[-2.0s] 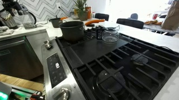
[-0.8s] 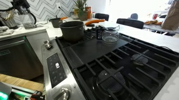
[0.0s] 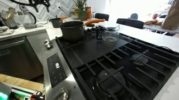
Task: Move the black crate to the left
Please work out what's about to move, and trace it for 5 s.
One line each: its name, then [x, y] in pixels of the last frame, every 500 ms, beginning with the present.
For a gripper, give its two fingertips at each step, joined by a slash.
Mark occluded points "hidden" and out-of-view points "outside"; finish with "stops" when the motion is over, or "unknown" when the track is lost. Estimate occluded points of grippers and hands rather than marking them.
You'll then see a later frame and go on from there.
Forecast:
gripper: [49, 12]/[39, 13] [55, 13]/[45, 14] [55, 13]/[45, 13] [59, 14]/[49, 14] [68, 19]/[59, 19] [74, 23]/[66, 24] [77, 25]/[69, 26] [78, 26]/[71, 28] [78, 27]/[72, 29] [77, 28]/[74, 29] [76, 27]/[76, 27]

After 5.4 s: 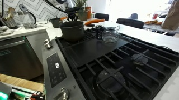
small black crate: hidden hidden hidden hidden [65, 23] [61, 24] [60, 25] [60, 26] [60, 27] stops
gripper: [75, 25]/[75, 26] [73, 23]/[73, 23] [73, 21]/[72, 22] [71, 22]/[71, 22] [65, 24]/[65, 24] [58, 24]/[58, 24] [56, 24]/[55, 25] [56, 26]/[56, 26] [57, 26]/[57, 26] [58, 26]/[58, 26] [58, 25]/[57, 26]

